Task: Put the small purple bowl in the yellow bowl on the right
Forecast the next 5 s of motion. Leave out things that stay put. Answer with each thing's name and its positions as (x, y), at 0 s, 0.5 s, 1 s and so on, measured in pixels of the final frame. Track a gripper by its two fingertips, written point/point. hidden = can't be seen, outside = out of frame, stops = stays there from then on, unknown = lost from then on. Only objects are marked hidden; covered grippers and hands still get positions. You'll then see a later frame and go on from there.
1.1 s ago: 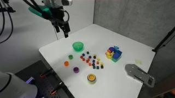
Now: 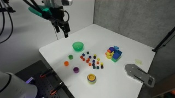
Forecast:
gripper: (66, 38)/(59, 33) (67, 38)/(60, 34) (71, 41)/(64, 37) (74, 47)/(67, 43) (76, 54)/(69, 50) (76, 56)/(69, 51) (76, 58)/(70, 54) (78, 63)/(72, 59) (79, 69)/(73, 64) (80, 70)/(74, 66) (79, 72)/(74, 68)

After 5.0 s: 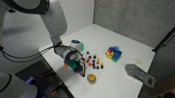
small purple bowl: (76, 70) (77, 70) (82, 70) (88, 70) (92, 71) (92, 75) (92, 76) stops
gripper: (79, 72)/(74, 68) (79, 71)/(75, 68) (84, 68)/(81, 65) (91, 69)/(88, 65) (95, 73)/(91, 69) (95, 77)/(92, 72) (93, 79)/(90, 74) (94, 79)/(89, 72) (93, 77)/(87, 70) (89, 75)/(83, 68) (87, 72)/(81, 66)

